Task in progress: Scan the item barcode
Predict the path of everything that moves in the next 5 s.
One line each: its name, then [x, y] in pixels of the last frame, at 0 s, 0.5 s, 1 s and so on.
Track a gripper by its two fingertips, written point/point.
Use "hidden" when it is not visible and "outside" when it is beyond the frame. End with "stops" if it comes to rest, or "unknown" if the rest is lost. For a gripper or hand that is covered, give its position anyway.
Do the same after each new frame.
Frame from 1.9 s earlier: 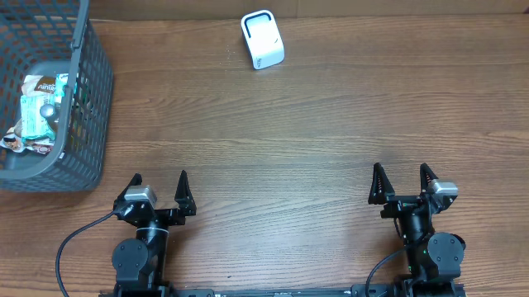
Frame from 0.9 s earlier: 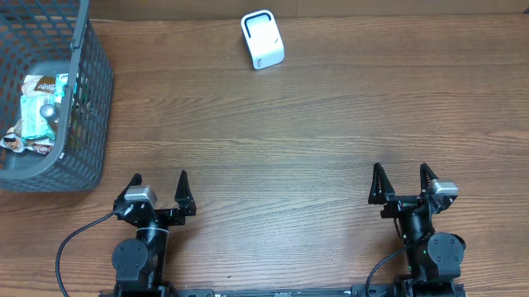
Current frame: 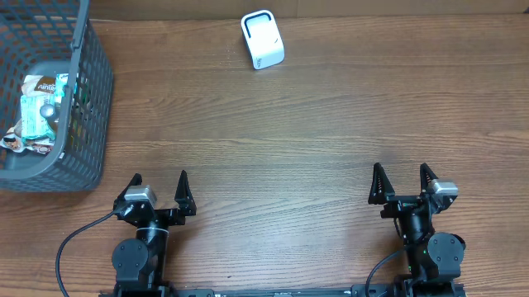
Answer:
robot's left gripper: [140, 174]/[183, 172] [140, 174]/[183, 172] [140, 174]/[183, 172] [140, 174]/[183, 172] [140, 174]/[183, 172] [140, 174]/[183, 172] [140, 174]/[183, 172] [132, 173]/[175, 168] [98, 158]/[158, 160] [61, 93]/[134, 98] [107, 48]/[163, 56]

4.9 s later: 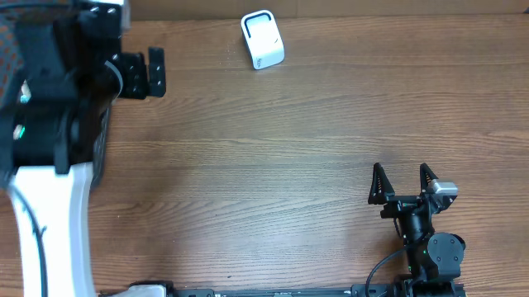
yellow bottle with silver cap: hidden hidden [54, 117] [54, 117] hidden hidden hidden hidden [20, 81] hidden [111, 65]
robot's left gripper: [104, 49]/[162, 56] [26, 66]/[85, 62] outside/[20, 93] [21, 105]/[60, 102] [53, 114]/[83, 112] [56, 113]/[83, 112] [59, 114]/[80, 112] [59, 117]/[78, 112] [47, 106]/[61, 101] outside [92, 48]/[111, 45]

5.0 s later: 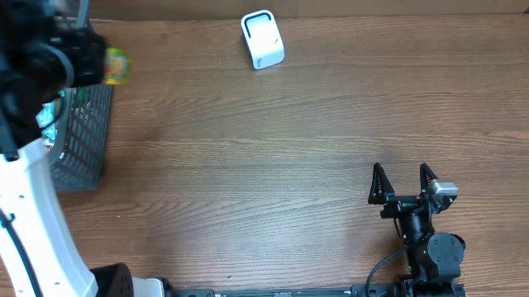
yellow bottle with silver cap: [111, 65] [212, 101] [262, 116] [304, 130] [317, 137] [323, 141] stops
robot's left gripper: [92, 48]/[111, 45] [207, 81]/[224, 80] [283, 101]/[299, 103] [300, 109]/[316, 110] [311, 118]/[328, 120] [315, 127]/[335, 128] [305, 126]/[345, 129] [299, 73]/[345, 76] [160, 5]/outside outside/[30, 6] outside/[39, 64]

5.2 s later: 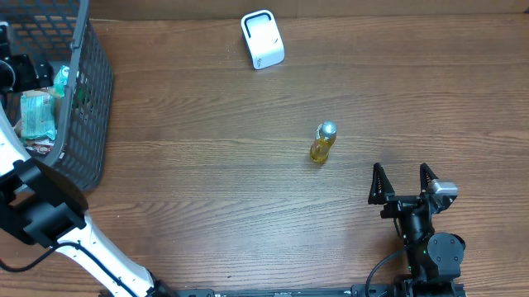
jar with green lid: [83, 97] [83, 97] [83, 97] [81, 95] [85, 90] [114, 78] [142, 65] [207, 104] [272, 143] [272, 152] [272, 152]
robot's left gripper: [12, 77]/[55, 70] [46, 74]/[82, 75] [60, 80]/[95, 83] [71, 92]/[96, 93] [56, 81]/[81, 79] outside [127, 49]/[160, 49] [231, 103]/[258, 107] [262, 128]/[286, 134] [261, 140]/[285, 143] [261, 140]/[285, 142]

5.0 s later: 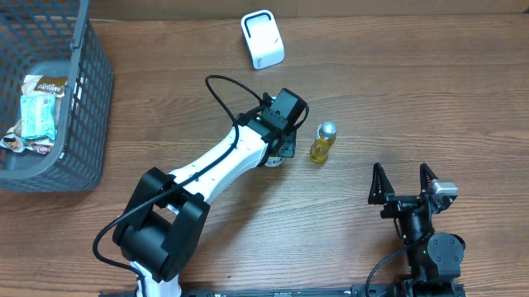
robot's left gripper: [261, 140]/[285, 142] [257, 143]/[285, 145] [252, 141]/[290, 141] [241, 118]/[282, 118] [69, 21]/[129, 13] outside/[22, 57] [6, 114]/[53, 108] [27, 130]/[70, 125] [29, 131]/[71, 127] [24, 126]/[66, 119] [23, 124]/[65, 117]

